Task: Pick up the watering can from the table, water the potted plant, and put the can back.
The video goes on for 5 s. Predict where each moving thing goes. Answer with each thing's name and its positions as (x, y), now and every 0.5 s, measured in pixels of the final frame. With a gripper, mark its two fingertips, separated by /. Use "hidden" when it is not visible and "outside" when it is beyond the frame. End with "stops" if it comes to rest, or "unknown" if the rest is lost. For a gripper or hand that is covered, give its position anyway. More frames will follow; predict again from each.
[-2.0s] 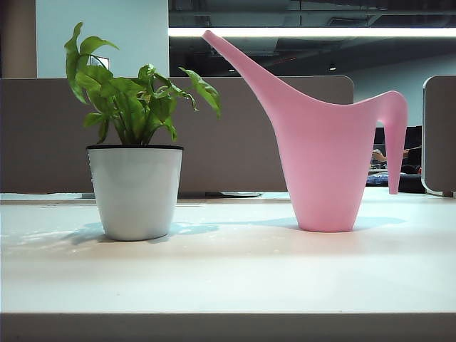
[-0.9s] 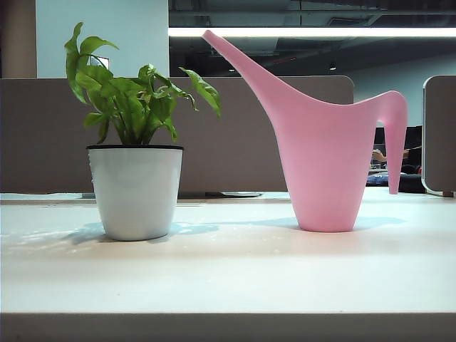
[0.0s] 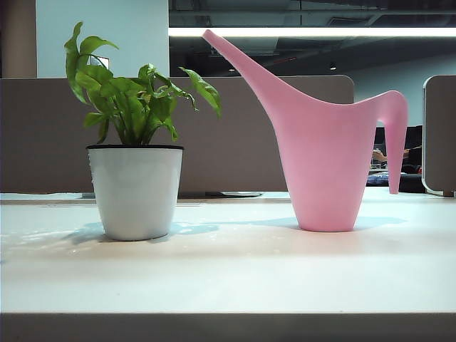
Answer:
pink watering can: (322, 141) (322, 141) (322, 141) (322, 141) (322, 141) (323, 141) (329, 141) (328, 138) (328, 91) (327, 77) (318, 83)
robot's right gripper: outside (449, 42)/outside (440, 96)/outside (403, 144)/(437, 144) (387, 149)/(419, 150) (380, 146)/(410, 148) (386, 147)/(399, 148) (386, 140)/(398, 140) (391, 86)/(403, 85) (385, 56)/(397, 52) (361, 39)/(371, 31)

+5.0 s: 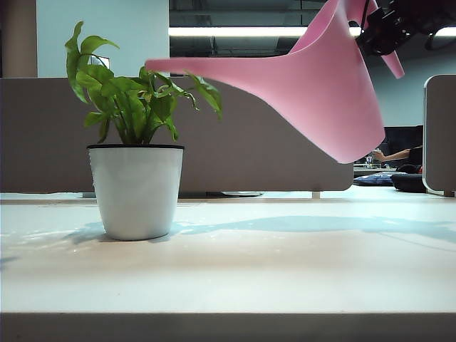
pink watering can: (317, 83) (322, 74) (325, 71) (325, 67) (321, 67) (323, 58) (323, 56) (326, 68) (321, 75) (310, 78) (308, 81)
robot's right gripper: (361, 38)/(371, 30) (364, 18)/(375, 8) (357, 9)/outside outside outside outside outside (354, 0)/outside (376, 22)/(389, 14) (373, 50)/(386, 46) (373, 77)/(387, 77)

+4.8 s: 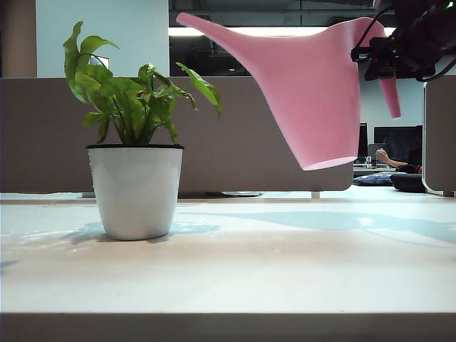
pink watering can: (306, 81) (311, 83) (320, 118) (320, 138) (317, 141) stops
robot's right gripper: (371, 76)/(385, 76) (378, 81)/(393, 81) (389, 132)/(404, 134) (387, 142)/(401, 143) (378, 147)/(401, 149) (383, 138)/(412, 141) (398, 108)/(433, 112) outside outside stops

